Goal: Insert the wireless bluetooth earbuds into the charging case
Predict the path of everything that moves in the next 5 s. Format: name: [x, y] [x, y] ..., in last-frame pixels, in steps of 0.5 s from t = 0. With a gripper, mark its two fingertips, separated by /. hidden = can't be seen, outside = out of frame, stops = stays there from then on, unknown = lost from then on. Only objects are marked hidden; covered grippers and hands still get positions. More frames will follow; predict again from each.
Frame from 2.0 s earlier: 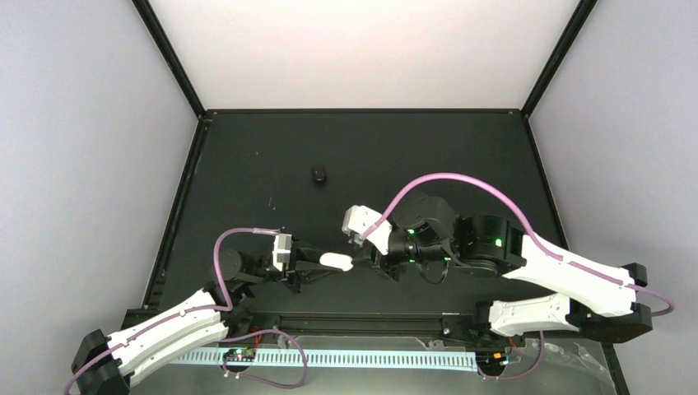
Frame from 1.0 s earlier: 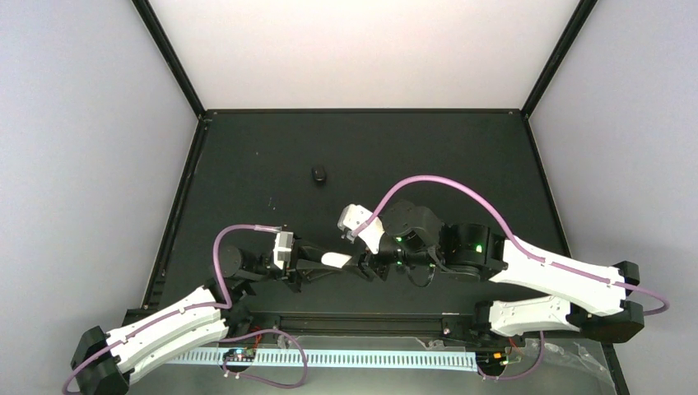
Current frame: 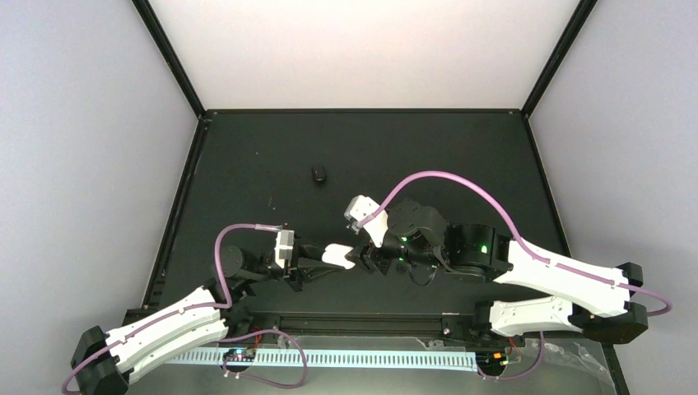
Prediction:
right gripper: [345, 254]/[347, 259] [344, 251]/[346, 255] [343, 245]/[346, 250] [342, 244]/[345, 249] [342, 245]/[345, 250] [350, 239]/[353, 245] [401, 208]/[409, 221] [414, 224]/[421, 234] [408, 221]/[417, 229] [403, 222]/[414, 229] [394, 220]/[407, 226]

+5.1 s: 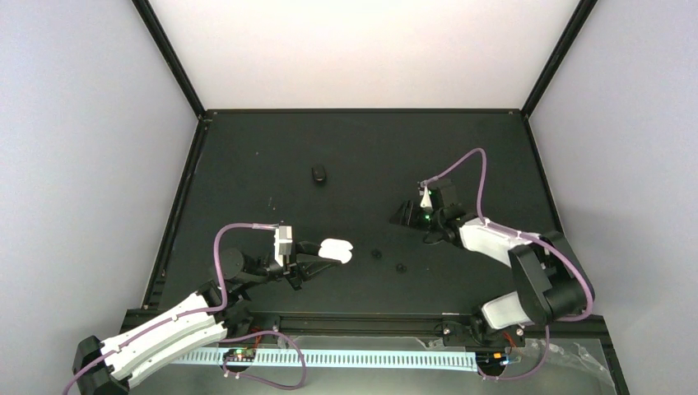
right gripper: [390, 219]/[404, 225] [397, 215]/[410, 223] [403, 214]/[416, 223] [408, 216]/[419, 224] [412, 217]/[422, 226] stops

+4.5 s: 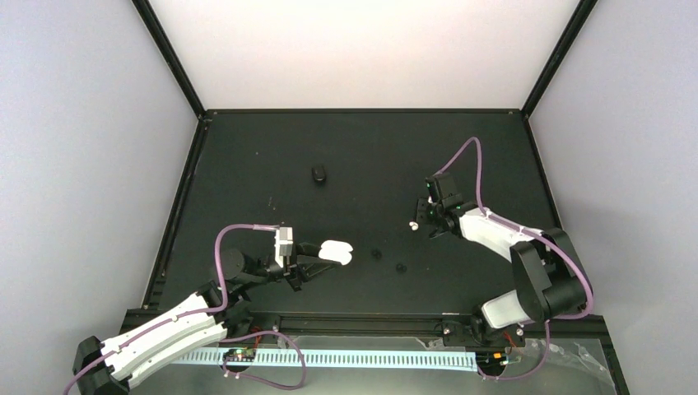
white earbud: [413, 226] [412, 227] [410, 229] [411, 229] [411, 224] [410, 211] [398, 212] [368, 243] [344, 258] [337, 262] [331, 263]
right gripper: [416, 219]/[422, 227] [412, 222]/[419, 229] [408, 224]/[415, 232] [408, 227]/[414, 232] [409, 221]/[413, 228] [410, 209]/[413, 215] [401, 208]/[403, 214] [371, 239]/[373, 244] [345, 255]/[346, 259] [336, 260]/[337, 266] [331, 260]/[332, 266]

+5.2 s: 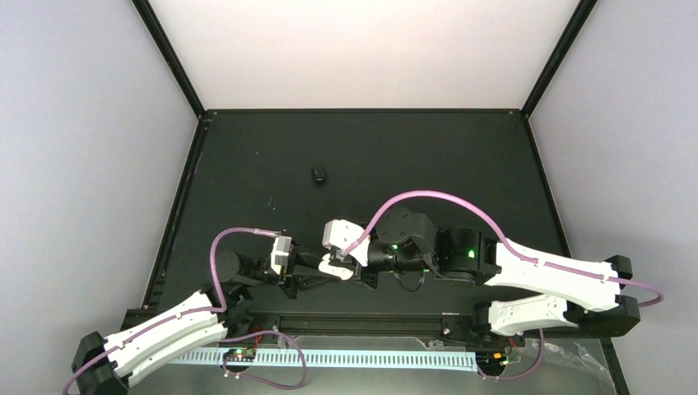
white charging case: [336, 266] [335, 265] [333, 264] [333, 263] [334, 262] [336, 262] [335, 263] [335, 263] [334, 263] [330, 257] [312, 219]
left gripper: [336, 262]/[332, 279] [335, 261]/[332, 278] [334, 259]/[330, 276] [334, 258]/[330, 275] [334, 258]/[330, 275] [335, 256]/[332, 274] [334, 257]/[331, 275] [334, 258]/[330, 275] [334, 258]/[330, 275] [330, 250]/[327, 267] [313, 212]/[312, 228]
right gripper: [329, 260]/[330, 265] [329, 260]/[330, 265] [328, 259]/[329, 264] [327, 259]/[328, 264] [331, 259]/[331, 267] [344, 237]/[350, 244] [344, 239]/[348, 244] [340, 243]/[343, 247] [338, 245]/[342, 250] [345, 243]/[348, 247] [373, 229]/[376, 234]

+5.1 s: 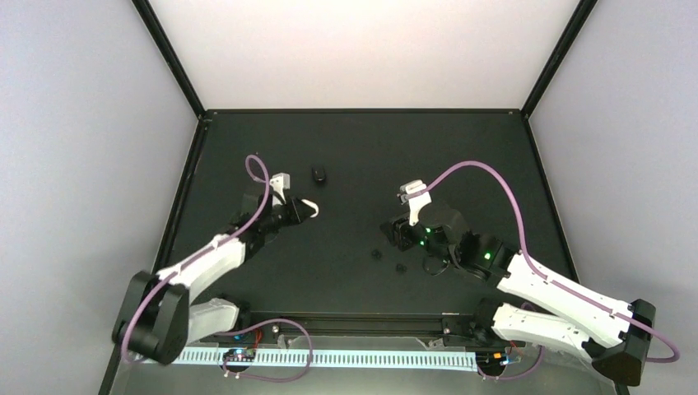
white charging case: [306, 208] [288, 198] [282, 200] stops
black charging case: [318, 175] [318, 175] [318, 175] [318, 175] [318, 175] [318, 175] [318, 173] [318, 180] [321, 210] [336, 234] [340, 240]
left gripper: [309, 202]/[308, 217] [293, 193]/[289, 204] [289, 193]/[280, 202] [291, 178]/[278, 185] [323, 164]/[306, 165] [326, 169]/[309, 170] [326, 171]/[312, 172] [324, 179]/[311, 179] [329, 209]/[315, 209] [344, 233]/[330, 233] [322, 208]/[327, 229]
right gripper: [381, 225]/[384, 230] [383, 231]/[387, 236] [386, 234]/[389, 238] [388, 234]/[392, 238] [390, 234]/[393, 238] [391, 234]/[394, 239] [393, 234]/[396, 238] [393, 232]/[396, 237] [392, 234]/[395, 238] [391, 239]/[394, 243] [370, 251]/[376, 259]

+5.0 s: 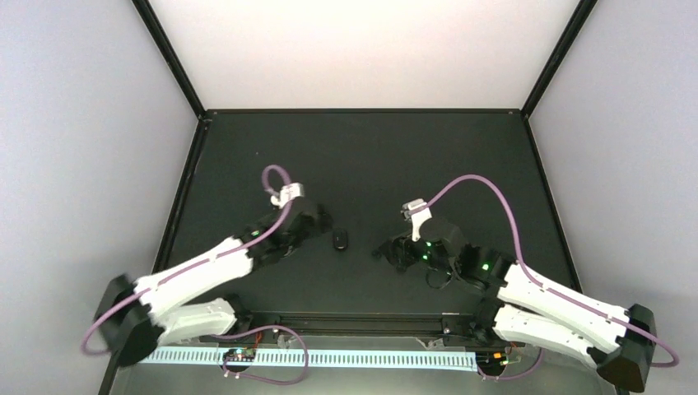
black charging case: [340, 240] [340, 240] hidden hidden hidden hidden hidden [370, 219] [379, 228] [371, 239] [365, 241]
left gripper: [324, 207]/[329, 229] [291, 211]/[292, 234] [285, 212]/[282, 237] [290, 213]/[286, 238] [292, 215]/[288, 239] [294, 216]/[289, 240] [298, 219]/[292, 243] [322, 224]/[308, 246] [346, 224]/[351, 238] [354, 228]/[354, 241] [359, 230]/[360, 243]
right gripper: [372, 252]/[377, 259] [343, 240]/[354, 258] [329, 235]/[341, 255] [324, 235]/[336, 252] [326, 235]/[338, 251] [329, 235]/[339, 250] [337, 236]/[349, 253] [365, 215]/[372, 229] [377, 223]/[377, 236] [370, 232]/[368, 244] [365, 235]/[363, 247]

